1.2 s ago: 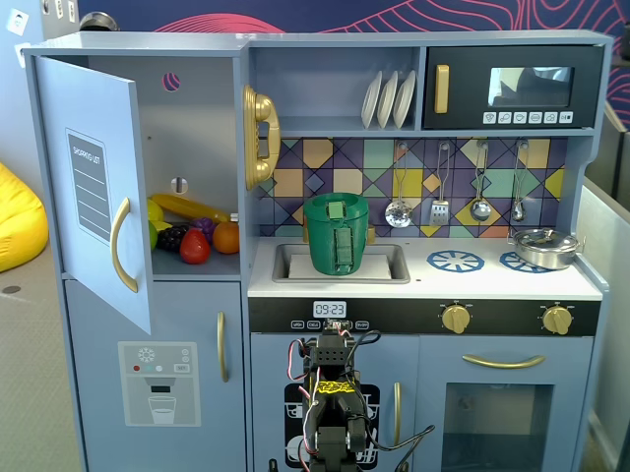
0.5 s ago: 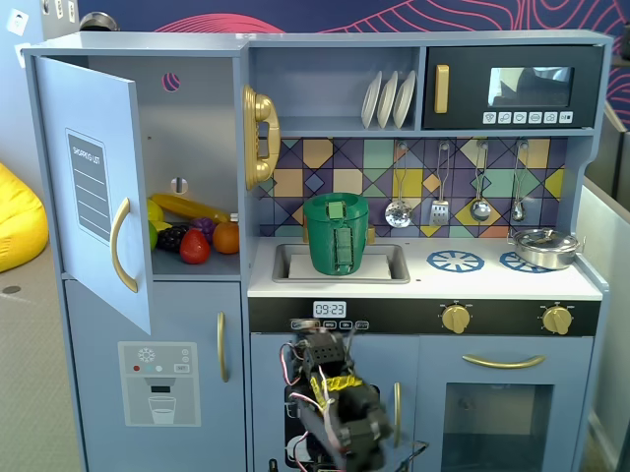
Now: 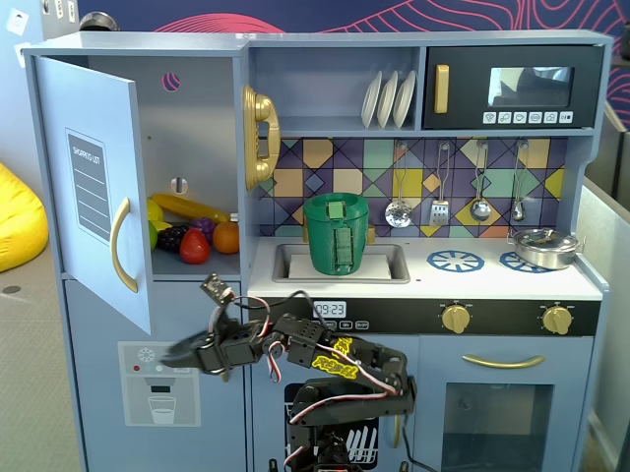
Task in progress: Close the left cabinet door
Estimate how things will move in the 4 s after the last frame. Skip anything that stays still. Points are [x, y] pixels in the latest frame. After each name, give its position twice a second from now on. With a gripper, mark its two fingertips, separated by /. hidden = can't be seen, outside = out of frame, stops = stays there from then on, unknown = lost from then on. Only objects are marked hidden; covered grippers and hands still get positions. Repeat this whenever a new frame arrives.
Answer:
blue cabinet door with shopping list: [94, 188] [94, 188] [94, 188] [113, 179] [131, 170] [142, 165] stops
black robot gripper: [159, 363]/[162, 357] [110, 365]/[111, 352] [66, 362]/[66, 345] [114, 325]/[113, 312] [162, 289]/[159, 279] [210, 278]/[207, 270] [258, 306]/[256, 299] [306, 335]/[305, 329] [335, 352]/[335, 346]

